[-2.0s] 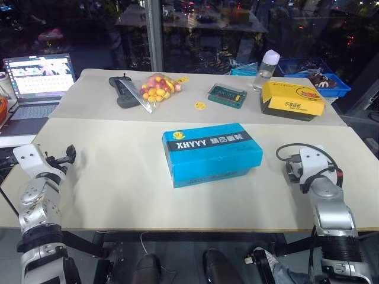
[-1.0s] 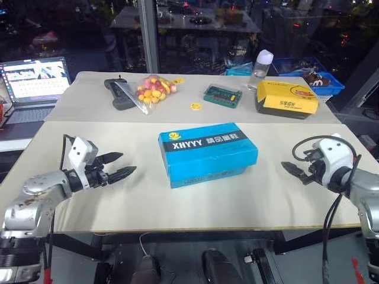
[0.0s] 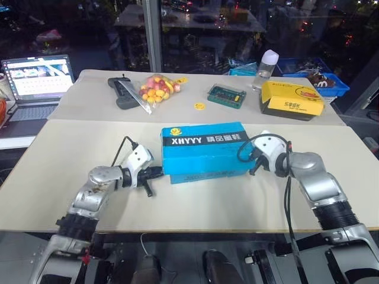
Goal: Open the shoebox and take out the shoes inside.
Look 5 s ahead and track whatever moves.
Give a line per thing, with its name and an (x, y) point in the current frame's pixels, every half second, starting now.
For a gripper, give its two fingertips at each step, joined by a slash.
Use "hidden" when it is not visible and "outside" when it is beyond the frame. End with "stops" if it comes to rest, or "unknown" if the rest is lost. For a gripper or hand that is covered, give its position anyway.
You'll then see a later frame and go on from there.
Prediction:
blue shoebox: (207, 151) (199, 149) (192, 147) (192, 147) (192, 147) (190, 145) (183, 132) (178, 124) (181, 135) stops
left gripper: (170, 172)/(169, 169) (159, 171)/(159, 169) (145, 170)/(144, 169) (140, 193)/(139, 192) (146, 186)/(144, 183) (152, 181)/(150, 179) (154, 181)/(153, 179) (157, 183)/(156, 181) (158, 183)/(157, 181) (160, 181)/(158, 179) (160, 180)/(158, 178)
right gripper: (246, 157)/(247, 154) (238, 163)/(239, 160) (237, 169)/(237, 166) (217, 198)/(218, 195) (204, 184)/(205, 182) (200, 167)/(201, 165) (192, 102)/(194, 99) (180, 52)/(182, 47) (178, 117)/(182, 104) (182, 135)/(188, 117) (181, 131)/(187, 120)

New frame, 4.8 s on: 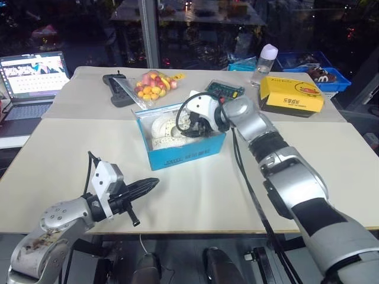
blue shoebox: (181, 135) (181, 135) (181, 135) (181, 135) (179, 136) (173, 138) (171, 138) (169, 137) (172, 135) (176, 134) (176, 133)
cream patterned child's shoe: (180, 128) (181, 127) (181, 127) (180, 128) (177, 129) (173, 131) (171, 131) (168, 127) (170, 101) (222, 102) (259, 126)
cream patterned child's shoe: (180, 142) (180, 142) (180, 142) (180, 142) (178, 143) (173, 144) (171, 144) (168, 143) (170, 141) (174, 140) (175, 140)
left gripper: (159, 180)/(158, 179) (160, 179)/(159, 177) (161, 177)/(160, 175) (162, 176)/(161, 174) (162, 176)/(161, 174) (163, 177)/(162, 175) (163, 177)/(162, 176) (163, 178)/(162, 176) (164, 179)/(163, 177) (165, 180)/(164, 178) (168, 180)/(166, 178)
right gripper: (181, 134)/(188, 120) (182, 127)/(186, 121) (181, 114)/(184, 110) (185, 121)/(191, 109) (184, 132)/(192, 117) (179, 133)/(185, 122) (176, 133)/(180, 127) (174, 124)/(177, 120) (177, 94)/(179, 91) (225, 96)/(226, 93) (259, 126)/(260, 123)

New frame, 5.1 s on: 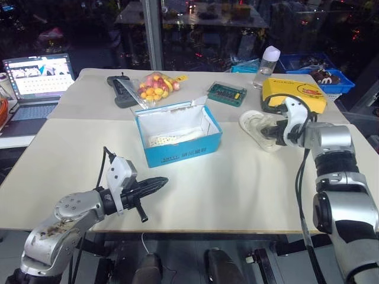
cream patterned child's shoe: (175, 140) (175, 140) (176, 141) (176, 143) (175, 144) (172, 146) (172, 146) (169, 131) (172, 92) (236, 110) (258, 136)
right gripper: (260, 132)/(261, 129) (287, 116)/(291, 111) (238, 129)/(243, 118) (190, 142)/(195, 125) (170, 149)/(174, 131) (168, 150)/(170, 139) (168, 147)/(169, 143) (164, 127)/(166, 123) (167, 89)/(169, 86) (229, 105)/(231, 102) (247, 132)/(248, 129)

